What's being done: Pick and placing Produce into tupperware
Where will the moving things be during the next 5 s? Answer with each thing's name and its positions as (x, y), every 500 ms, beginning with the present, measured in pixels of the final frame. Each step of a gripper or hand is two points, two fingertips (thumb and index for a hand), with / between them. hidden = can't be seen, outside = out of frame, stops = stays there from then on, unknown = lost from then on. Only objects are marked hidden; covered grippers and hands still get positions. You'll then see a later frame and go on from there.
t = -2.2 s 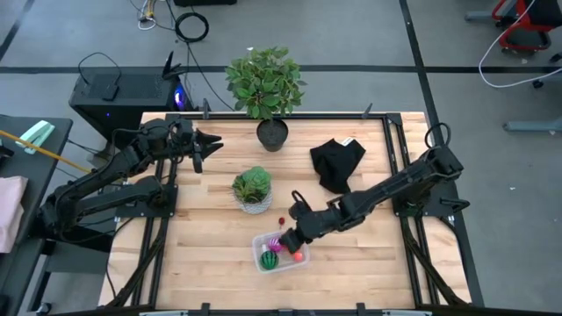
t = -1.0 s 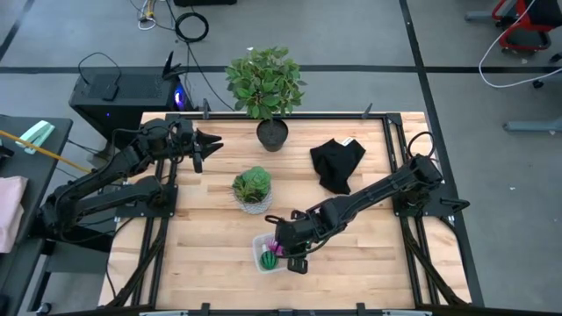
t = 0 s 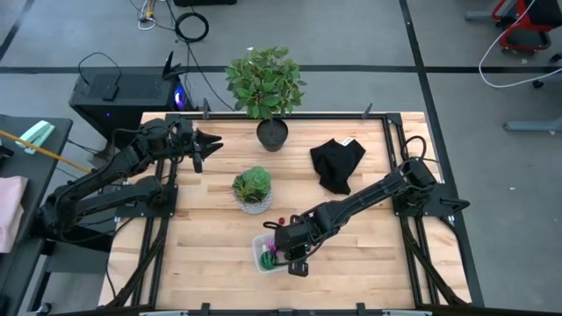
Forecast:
robot's right gripper: (288, 261)/(289, 253) (286, 258)/(287, 246) (281, 214)/(288, 208) (279, 212)/(287, 205) (282, 220)/(290, 213) (281, 219)/(291, 211) (277, 223)/(287, 216) (277, 225)/(287, 218) (276, 225)/(284, 220) stops

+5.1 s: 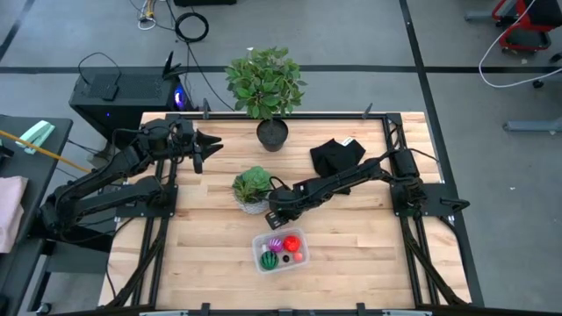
robot's left gripper: (221, 139)/(223, 145) (221, 140)/(223, 146) (221, 140)/(223, 146) (221, 141)/(223, 147) (221, 141)/(223, 147) (221, 141)/(223, 147) (221, 141)/(223, 147) (222, 137)/(223, 144) (218, 139)/(218, 139) (225, 140)/(225, 140) (175, 125)/(175, 125)
robot's right gripper: (278, 221)/(282, 219) (287, 206)/(291, 203) (272, 231)/(275, 229) (279, 245)/(282, 241) (280, 245)/(283, 240) (279, 247)/(284, 239) (277, 245)/(279, 241) (299, 187)/(299, 187) (337, 168)/(337, 168) (348, 163)/(348, 163) (347, 164)/(347, 164)

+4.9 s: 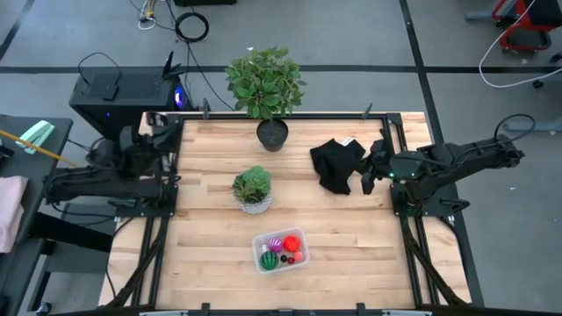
robot's left gripper: (183, 124)/(183, 124) (177, 138)/(177, 138) (180, 143)/(180, 143) (204, 155)/(204, 155) (217, 173)/(217, 173) (219, 183)/(219, 183) stops
robot's right gripper: (348, 164)/(348, 164) (346, 163)/(346, 163) (343, 164)/(343, 164) (342, 166)/(342, 166) (342, 166)/(342, 166) (343, 165)/(343, 165) (380, 138)/(380, 138) (375, 154)/(375, 154) (363, 161)/(363, 161) (355, 167)/(355, 167) (358, 160)/(358, 160)

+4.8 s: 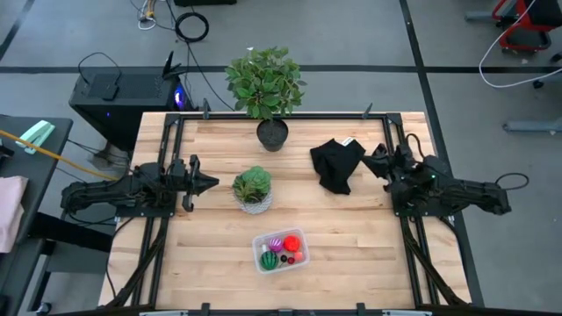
human hand: outside outside outside outside outside outside outside outside outside (3, 276)/(16, 272) (3, 296)/(20, 286)
robot's right gripper: (359, 157)/(359, 157) (357, 165)/(357, 165) (350, 180)/(350, 180) stops

